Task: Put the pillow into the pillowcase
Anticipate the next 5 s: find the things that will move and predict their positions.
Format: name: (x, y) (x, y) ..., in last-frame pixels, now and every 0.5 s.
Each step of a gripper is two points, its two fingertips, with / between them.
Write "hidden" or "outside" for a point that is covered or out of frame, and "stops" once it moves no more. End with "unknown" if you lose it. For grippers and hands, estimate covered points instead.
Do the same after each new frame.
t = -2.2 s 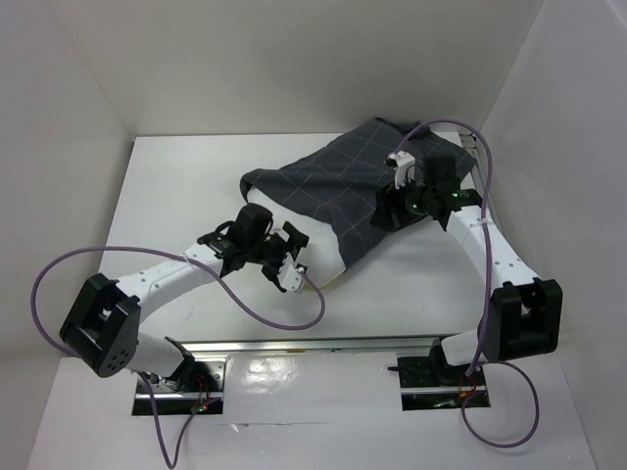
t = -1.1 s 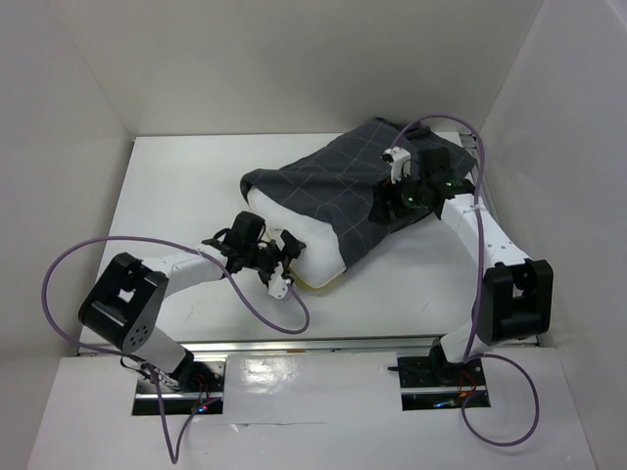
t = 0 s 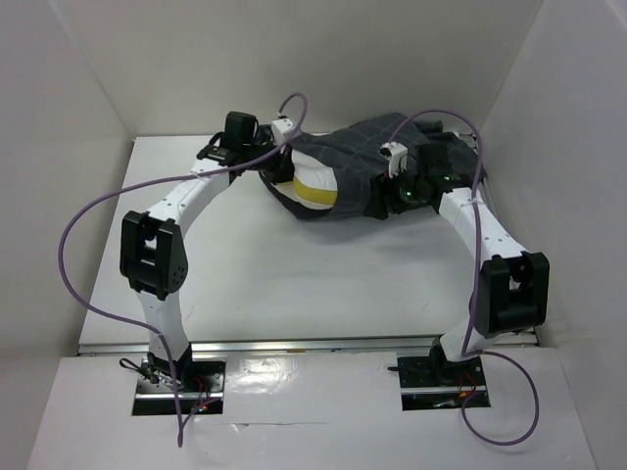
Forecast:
dark grey checked pillowcase: (374, 167) (376, 169) (376, 168) (376, 168) (373, 169) (370, 166) (367, 162) (371, 162) (371, 163) (349, 178) (327, 185)
robot's left gripper: (301, 176)/(301, 177) (307, 176)/(307, 176) (307, 175)/(308, 175) (305, 178)/(305, 178) (306, 172)/(306, 172) (312, 162)/(312, 162) (319, 155)/(319, 155) (331, 158)/(331, 158) (329, 161)/(329, 161) (290, 180)/(290, 179) (241, 189)/(262, 195)
robot's right gripper: (364, 213)/(380, 203) (341, 198)/(356, 187) (345, 195)/(357, 189) (353, 192)/(353, 192) (335, 169)/(335, 169) (308, 159)/(308, 159) (277, 145)/(277, 145) (258, 151)/(258, 151) (259, 157)/(259, 157) (291, 135)/(308, 119) (320, 136)/(338, 121)

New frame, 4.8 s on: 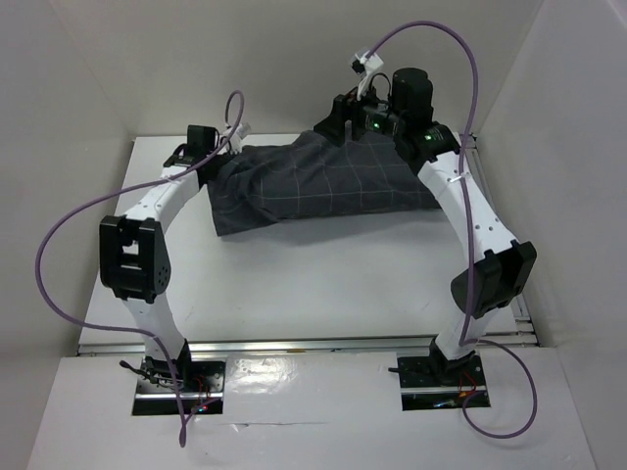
dark grey checked pillowcase: (330, 181) (323, 191) (322, 189) (322, 189) (322, 189) (322, 189) (322, 189) (323, 188) (325, 186) (333, 184) (333, 228)
robot's left gripper: (262, 186)/(268, 187) (192, 179)/(222, 188) (211, 153)/(227, 160) (250, 156)/(268, 163) (268, 175)/(286, 193) (276, 216)/(283, 249) (278, 211)/(283, 245) (280, 226)/(282, 260) (282, 231)/(282, 231) (270, 206)/(270, 206) (258, 196)/(258, 196)
robot's right gripper: (314, 126)/(333, 111) (324, 144)/(341, 130) (338, 171)/(341, 168) (336, 184)/(336, 184) (343, 204)/(352, 197) (359, 216)/(371, 194) (368, 222)/(374, 197) (371, 229)/(373, 204) (373, 208)/(373, 208) (378, 196)/(378, 196) (385, 203)/(385, 203)

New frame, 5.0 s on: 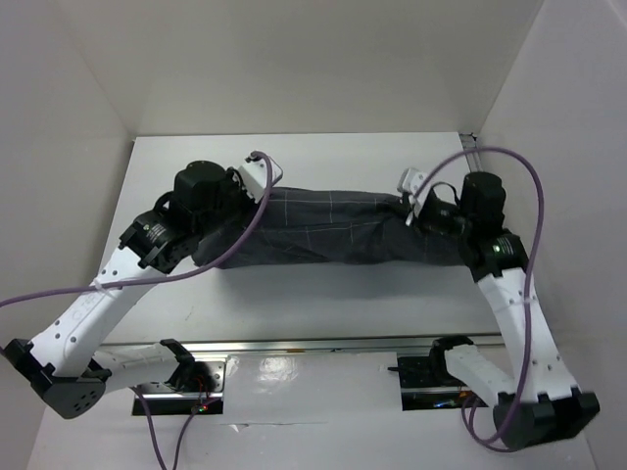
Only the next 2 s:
dark grey checked pillowcase: (333, 228) (325, 187) (342, 209) (358, 229) (358, 229)
robot's left gripper: (258, 196)/(258, 196) (250, 145)/(250, 145) (212, 122)/(243, 131) (204, 119)/(238, 129) (277, 145)/(283, 149)
robot's right gripper: (385, 203)/(385, 203) (364, 134)/(364, 134) (363, 120)/(383, 113) (393, 128)/(419, 121) (385, 158)/(390, 157)

